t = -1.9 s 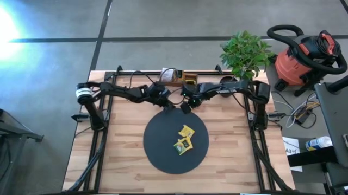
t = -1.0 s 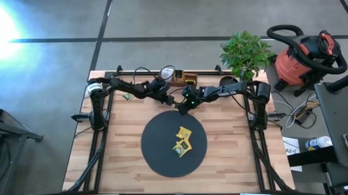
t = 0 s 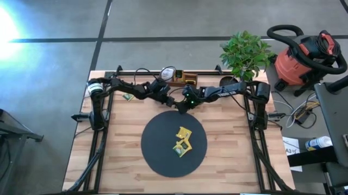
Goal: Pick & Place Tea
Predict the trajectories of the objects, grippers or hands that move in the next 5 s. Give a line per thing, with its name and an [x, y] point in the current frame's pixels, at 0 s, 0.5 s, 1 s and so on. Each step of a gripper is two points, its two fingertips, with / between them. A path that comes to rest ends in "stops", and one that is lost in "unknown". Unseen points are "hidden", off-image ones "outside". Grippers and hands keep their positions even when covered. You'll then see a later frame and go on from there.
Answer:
yellow-green tea packet: hidden hidden hidden [178, 101] [176, 100] hidden hidden [176, 114] stops
robot's left gripper: [173, 102]/[176, 104] [175, 104]/[178, 106] [178, 105]/[178, 106] [176, 98]/[176, 98] [172, 97]/[172, 97] [176, 91]/[176, 91] [174, 94]/[174, 94] [174, 95]/[174, 95] [173, 96]/[173, 96] [169, 104]/[169, 104] [169, 106]/[169, 106]
robot's right gripper: [183, 109]/[183, 109] [181, 109]/[181, 109] [180, 108]/[180, 108] [182, 102]/[182, 102] [179, 93]/[180, 92] [178, 98]/[179, 93] [179, 96]/[179, 92] [179, 97]/[179, 92] [178, 100]/[179, 95] [177, 114]/[178, 112] [177, 119]/[178, 117]

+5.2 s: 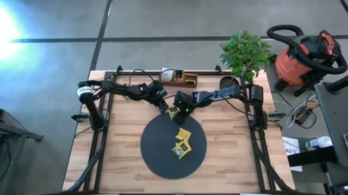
yellow-green tea packet: [174, 114] [173, 114] [173, 114] [173, 114] [173, 114] [173, 113] [173, 110] [174, 105] [176, 100] stops
robot's left gripper: [169, 106]/[169, 106] [169, 111]/[169, 111] [169, 108]/[169, 108] [169, 108]/[170, 109] [168, 111]/[169, 112] [170, 110]/[170, 110] [170, 107]/[170, 107] [172, 100]/[172, 100] [173, 98]/[173, 98] [176, 97]/[176, 97] [176, 98]/[176, 98]
robot's right gripper: [177, 118]/[178, 117] [175, 118]/[176, 117] [175, 118]/[176, 117] [175, 118]/[176, 117] [175, 118]/[176, 117] [174, 117]/[175, 116] [175, 111]/[176, 110] [181, 101]/[182, 100] [178, 99]/[179, 96] stops

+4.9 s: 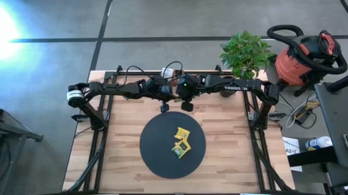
yellow-green tea packet: [177, 99] [179, 96] [186, 81] [187, 79] [188, 79] [189, 79] hidden hidden hidden hidden hidden
robot's left gripper: [176, 98]/[176, 98] [176, 95]/[177, 96] [173, 90]/[174, 93] [170, 93]/[171, 96] [170, 93]/[171, 96] [170, 93]/[171, 96] [170, 93]/[171, 96] [169, 93]/[170, 96] [167, 92]/[169, 95] stops
robot's right gripper: [180, 98]/[180, 97] [182, 94]/[182, 94] [190, 78]/[190, 78] [189, 80]/[189, 80] [191, 84]/[191, 84] [194, 79]/[194, 79] [192, 79]/[192, 79] [191, 79]/[191, 78] [191, 80]/[192, 75] [188, 88]/[189, 85] [189, 84]/[189, 84]

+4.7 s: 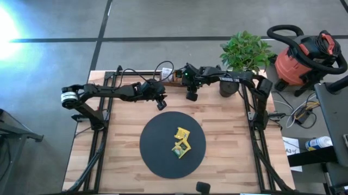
yellow-green tea packet: hidden hidden hidden hidden [128, 96] [137, 98] [155, 103] [162, 105] stops
robot's left gripper: [166, 93]/[167, 96] [165, 93]/[167, 96] [165, 93]/[167, 96] [145, 92]/[147, 94] [130, 89]/[133, 90] [135, 95]/[138, 96] [154, 100]/[157, 101] [169, 100]/[171, 101] [158, 103]/[160, 105] [158, 106]/[160, 108] [162, 107]/[163, 109]
robot's right gripper: [188, 89]/[188, 87] [191, 80]/[191, 80] [189, 76]/[189, 76] [181, 91]/[181, 91] [178, 99]/[178, 99] [176, 98]/[176, 98] [176, 96]/[176, 96] [180, 99]/[180, 99] [176, 106]/[176, 106] [172, 109]/[175, 108] [172, 109]/[175, 108]

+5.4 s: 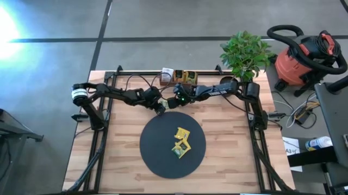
yellow-green tea packet: [164, 105] [164, 103] [168, 101] [172, 98] [182, 79] [188, 79] stops
robot's left gripper: [161, 108]/[163, 110] [163, 108]/[165, 109] [163, 108]/[165, 109] [165, 104]/[167, 105] [164, 93]/[165, 95] stops
robot's right gripper: [172, 105]/[176, 104] [170, 106]/[173, 106] [172, 106]/[173, 106] [175, 101]/[175, 101] [187, 76]/[187, 76] [193, 76]/[193, 76] [194, 77]/[194, 77] [193, 75]/[193, 75] [193, 78]/[193, 78] [194, 81]/[195, 80] [193, 81]/[195, 77]

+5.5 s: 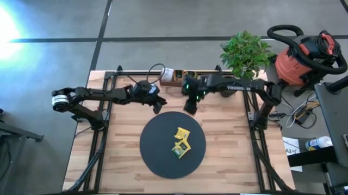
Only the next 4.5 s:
black round mat: [173, 145] [173, 145] [173, 145] [173, 145] [173, 145] [176, 143] [178, 140] [178, 137] stops
yellow-green tea packet: [181, 150] [181, 150] [181, 150] [181, 150] [181, 149] [184, 147] [185, 144] [186, 137] [186, 130] [186, 87]
yellow tea packet: [182, 134] [182, 134] [182, 134] [182, 134] [183, 133] [185, 131] [185, 128] [186, 124] stops
yellow tea packet: [183, 146] [183, 146] [183, 146] [183, 146] [184, 145] [186, 142] [187, 138] [188, 134] stops
robot's left gripper: [166, 100]/[167, 102] [168, 109]/[169, 112] [167, 133]/[168, 136] [172, 152]/[173, 154] [176, 155]/[176, 157] [181, 151]/[182, 153] [181, 149]/[183, 151] [183, 144]/[184, 146] [181, 134]/[183, 136] [171, 125]/[173, 127]
robot's right gripper: [186, 104]/[188, 100] [191, 128]/[192, 125] [187, 144]/[189, 141] [184, 145]/[186, 143] [185, 145]/[187, 143] [187, 143]/[189, 141] [189, 141]/[191, 139] [188, 140]/[189, 138] [186, 128]/[186, 128] [190, 85]/[190, 85]

